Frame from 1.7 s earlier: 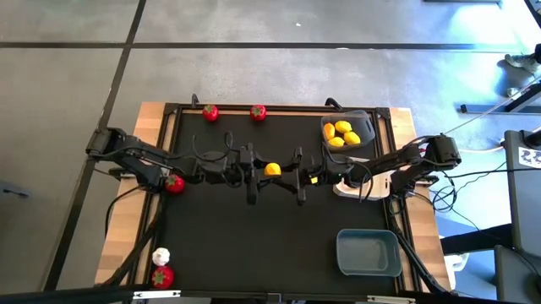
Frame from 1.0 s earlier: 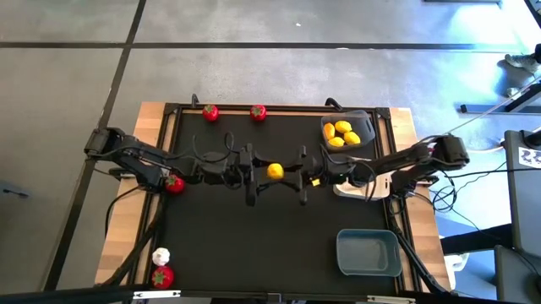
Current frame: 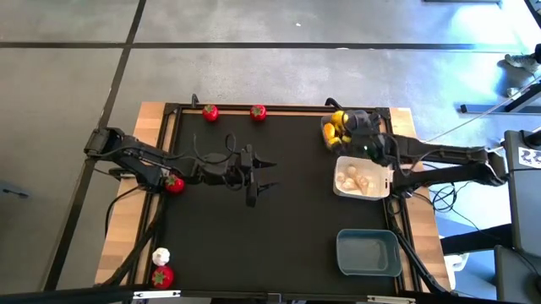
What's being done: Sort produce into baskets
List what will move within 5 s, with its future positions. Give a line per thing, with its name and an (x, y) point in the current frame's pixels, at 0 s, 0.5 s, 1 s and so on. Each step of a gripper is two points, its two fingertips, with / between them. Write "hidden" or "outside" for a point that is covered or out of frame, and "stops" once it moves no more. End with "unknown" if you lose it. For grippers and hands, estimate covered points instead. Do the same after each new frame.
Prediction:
yellow lemon: (339, 119) (341, 125) (343, 128) (347, 128) hidden hidden (358, 127) stops
left gripper: (277, 165)/(279, 183) (277, 165)/(279, 184) (276, 166)/(279, 184) (276, 166)/(279, 184) (276, 166)/(279, 185) (275, 166)/(277, 185) (256, 166)/(258, 185) (228, 164)/(231, 182) (215, 163)/(217, 181) (205, 164)/(206, 183) (191, 168)/(194, 187)
right gripper: (334, 122)/(343, 117) (337, 130)/(345, 121) (340, 133)/(346, 124) (343, 135)/(351, 123) (340, 137)/(348, 123) (333, 141)/(340, 126) (316, 159)/(321, 142) (302, 172)/(307, 155) stops

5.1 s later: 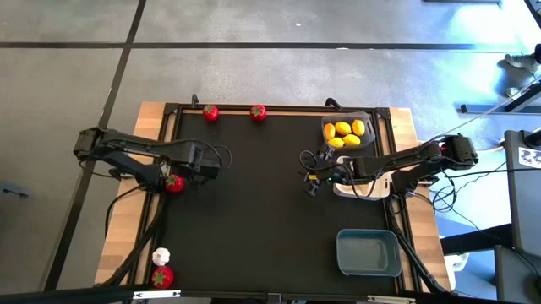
red tomato: (174, 183) (174, 183) (174, 183) (181, 183) (191, 182) (202, 181) (244, 187) (286, 192) (312, 202) (313, 219) (314, 235)
left gripper: (188, 169)/(191, 187) (176, 172)/(179, 191) (173, 173)/(176, 192) (179, 173)/(181, 192) (190, 172)/(192, 191) (201, 171)/(203, 190) (223, 174)/(223, 193) (244, 176)/(243, 196) (258, 177)/(256, 198) stops
right gripper: (298, 173)/(305, 156) (298, 173)/(305, 156) (298, 173)/(305, 156) (298, 173)/(305, 156) (298, 173)/(305, 156) (298, 173)/(305, 156) (301, 178)/(305, 160) (303, 183)/(305, 165) (307, 192)/(307, 174) (315, 208)/(312, 190) (323, 224)/(317, 206)

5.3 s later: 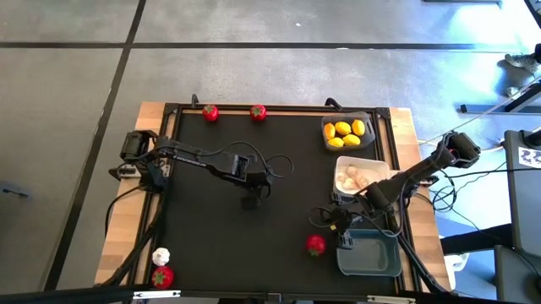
red tomato: (315, 245) (311, 241) (307, 236) (303, 232) (293, 232) (295, 246) (307, 255) (316, 258) hidden hidden (326, 253)
left gripper: (261, 178)/(258, 198) (262, 178)/(259, 199) (263, 179)/(260, 199) (264, 179)/(260, 199) (267, 184)/(263, 203) (268, 196)/(262, 215) (266, 203)/(259, 222) stops
right gripper: (328, 234)/(320, 216) (324, 238)/(316, 219) (320, 241)/(313, 222) (316, 245)/(310, 225) (314, 244)/(308, 225) (309, 248)/(301, 229) (311, 253)/(302, 235) (320, 258)/(310, 240) (329, 263)/(319, 243) stops

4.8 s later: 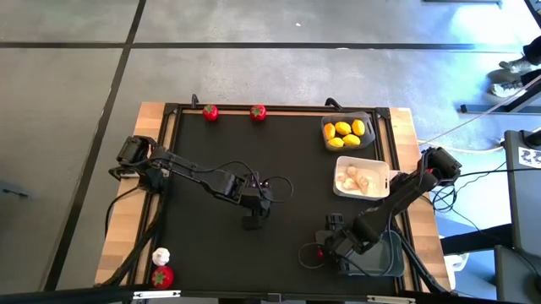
right gripper: (330, 263)/(322, 242) (330, 263)/(322, 242) (330, 262)/(322, 244) (331, 262)/(322, 245) (333, 260)/(324, 243) (343, 258)/(334, 241) (371, 258)/(360, 243) (385, 257)/(373, 243) (385, 257)/(371, 242) (385, 257)/(370, 241) (368, 252)/(354, 235)

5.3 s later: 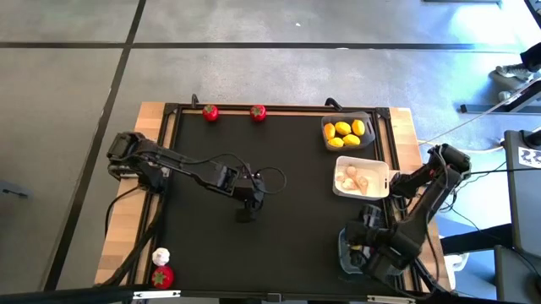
left gripper: (260, 194)/(254, 213) (232, 197)/(224, 215) (215, 211)/(203, 227) (221, 209)/(210, 226) (220, 215)/(208, 231) (207, 227)/(193, 241) (194, 239)/(178, 250) (181, 248)/(164, 256) (173, 250)/(155, 257) (172, 252)/(153, 258) (169, 253)/(154, 258)
right gripper: (358, 249)/(345, 231) (330, 237)/(321, 219) (328, 235)/(320, 216) (316, 207)/(322, 185) stops

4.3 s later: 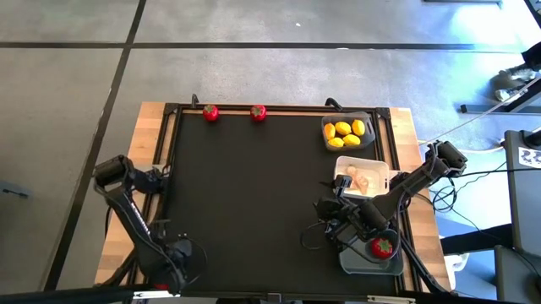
white garlic bulb: hidden hidden hidden hidden (189, 241) (215, 220) (245, 207) (265, 197) (273, 198) stops
left gripper: (172, 252)/(153, 258) (170, 253)/(153, 258) (168, 254)/(154, 258) (179, 247)/(167, 253) (191, 239)/(180, 248) (220, 215)/(211, 227) (249, 201)/(244, 214) (270, 191)/(267, 203) (276, 192)/(273, 205) (278, 191)/(275, 207) (277, 188)/(275, 208)
right gripper: (314, 204)/(319, 182) (314, 206)/(319, 184) (314, 207)/(319, 185) (313, 208)/(318, 186) (313, 208)/(318, 186) (310, 212)/(315, 190) (289, 209)/(293, 187) (272, 206)/(273, 186) (270, 205)/(271, 190) stops

